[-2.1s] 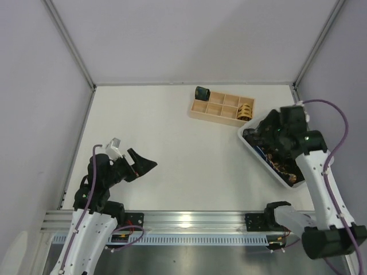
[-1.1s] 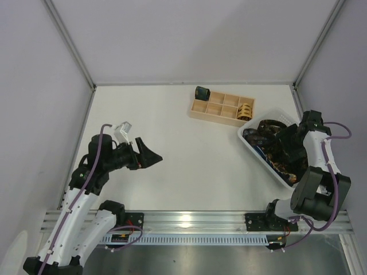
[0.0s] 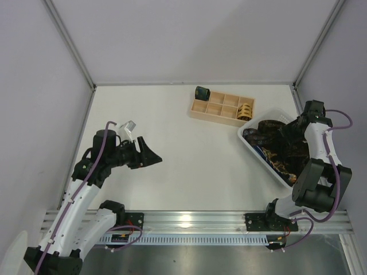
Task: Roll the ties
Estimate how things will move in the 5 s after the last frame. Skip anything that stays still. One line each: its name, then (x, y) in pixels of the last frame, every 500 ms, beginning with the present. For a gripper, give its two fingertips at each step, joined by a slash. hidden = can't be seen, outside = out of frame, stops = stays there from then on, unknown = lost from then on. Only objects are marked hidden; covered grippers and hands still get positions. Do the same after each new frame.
dark brown patterned tie: (282, 141) (282, 141) (282, 141) (282, 141) (277, 138) (262, 136) (257, 136) (257, 136) (256, 136) (254, 137) (243, 139)
robot's left gripper: (152, 161)/(161, 159) (153, 161)/(162, 159) (154, 162)/(163, 160) (154, 163)/(163, 161) (168, 152)/(176, 149) (198, 144)/(204, 138) (205, 132)/(207, 128) (208, 136)/(211, 133) (205, 138)/(207, 132) (208, 137)/(209, 133) (189, 135)/(189, 135)
robot's right gripper: (276, 136)/(277, 139) (270, 137)/(277, 148) (266, 138)/(271, 150) (269, 142)/(270, 145) (256, 120)/(256, 120) (220, 124)/(220, 124) (217, 128)/(217, 128) (218, 128)/(218, 128) (217, 127)/(217, 127) (213, 132)/(213, 132) (214, 131)/(217, 141)

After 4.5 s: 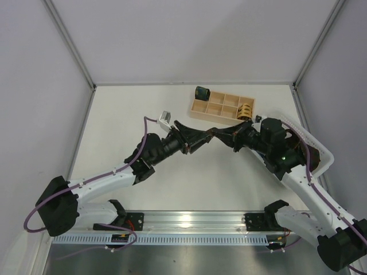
dark brown patterned tie: (254, 137) (246, 138) (199, 155) (182, 156) (180, 155) (173, 149) (164, 141) (160, 134) (158, 141) (156, 148) (156, 148)
robot's left gripper: (208, 138)/(209, 132) (194, 136)/(194, 136) (133, 160)/(133, 160) (111, 160)/(111, 160) (107, 163)/(107, 163) (106, 166)/(106, 166) (106, 164)/(106, 164) (142, 178)/(142, 178) (158, 191)/(165, 187) (155, 150)/(156, 150) (154, 133)/(154, 133)
robot's right gripper: (213, 132)/(213, 132) (212, 131)/(215, 141) (235, 135)/(242, 144) (229, 147)/(237, 152) (213, 147)/(216, 148) (202, 144)/(206, 145) (183, 130)/(188, 130) (173, 123)/(179, 123) (171, 116)/(179, 117) (186, 105)/(196, 107) (172, 181)/(176, 178)

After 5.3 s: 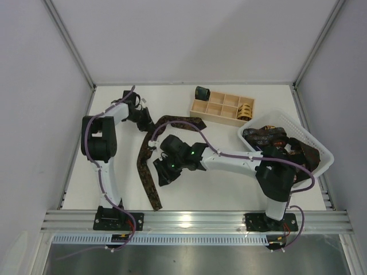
dark brown patterned tie: (156, 148) (158, 151) (160, 153) (164, 155) (171, 156) (175, 157) (170, 161) (165, 164) stops
robot's left gripper: (158, 131)/(158, 131) (157, 129)/(157, 129) (137, 146)/(137, 146) (140, 137)/(142, 136) (154, 116)/(154, 116) (143, 130)/(143, 130) (120, 137)/(121, 136) (123, 150)/(128, 146) (117, 156)/(121, 153) (121, 159)/(125, 157) (124, 159)/(124, 159)
robot's right gripper: (160, 184)/(163, 182) (148, 196)/(150, 193) (174, 186)/(178, 184) (219, 167)/(223, 167) (217, 157)/(224, 157) (202, 154)/(209, 154) (206, 159)/(213, 159) (216, 164)/(224, 164) (207, 154)/(217, 153) (207, 156)/(216, 156) (208, 157)/(217, 156)

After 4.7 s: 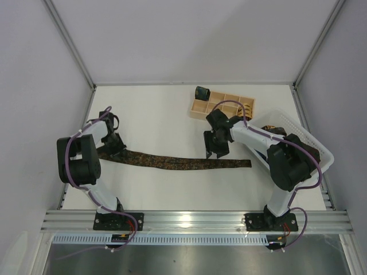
robot's left gripper: (122, 160)/(126, 158) (123, 159)/(123, 159) (119, 146)/(119, 146) (121, 151)/(121, 151) (121, 151)/(121, 151) (121, 152)/(121, 152) (120, 150)/(120, 150) (119, 150)/(119, 150) (119, 149)/(119, 149) (118, 149)/(118, 149) (117, 153)/(118, 153)
robot's right gripper: (207, 157)/(217, 156) (209, 159)/(218, 158) (213, 161)/(222, 161) (215, 163)/(224, 162) (219, 164)/(221, 164) (220, 160)/(220, 160) stops

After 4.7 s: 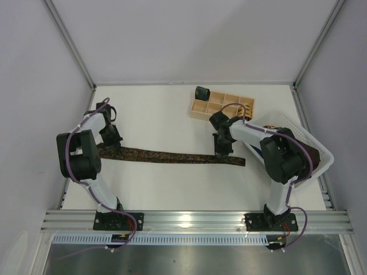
dark brown patterned tie: (162, 157) (162, 157) (161, 157) (157, 157) (153, 158) (148, 159) (145, 160) stops
white plastic basket: (286, 149) (286, 149) (286, 149) (286, 149) (286, 149) (286, 149) (286, 149) (289, 149) (295, 149) (299, 147) (299, 147)
robot's left gripper: (118, 151)/(118, 151) (111, 155)/(118, 152) (114, 152)/(114, 152) (112, 154)/(112, 154) (102, 158)/(105, 156) (137, 140)/(141, 138) (192, 149)/(192, 149) (209, 163)/(209, 163) stops
robot's right gripper: (220, 158)/(220, 158) (219, 159)/(219, 159) (215, 158)/(220, 157) (217, 154)/(221, 154) (220, 154)/(224, 154) (217, 158)/(220, 158) (222, 151)/(229, 153) (230, 160)/(237, 161) (233, 162)/(239, 163) (228, 162)/(235, 164) (224, 166)/(230, 167)

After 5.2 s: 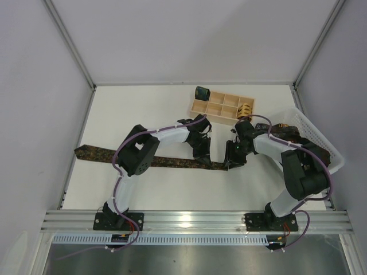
dark brown patterned tie: (145, 160) (144, 160) (144, 160) (143, 159) (142, 158) (141, 159) (140, 158) (139, 158) (138, 158) stops
robot's left gripper: (210, 165)/(210, 165) (210, 165)/(210, 165) (209, 165)/(209, 165) (208, 164)/(208, 164) (202, 162)/(202, 162) (198, 157)/(198, 157) (202, 162)/(202, 162) (202, 162)/(202, 162) (196, 162)/(196, 162) (187, 159)/(187, 159) (185, 163)/(185, 163)
robot's right gripper: (224, 166)/(229, 167) (223, 163)/(223, 163) (216, 161)/(216, 161) (216, 159)/(216, 159) (217, 159)/(217, 159) (217, 161)/(217, 161) (213, 158)/(213, 158) (205, 161)/(205, 161) (205, 160)/(205, 160) (202, 157)/(202, 157) (196, 157)/(196, 157)

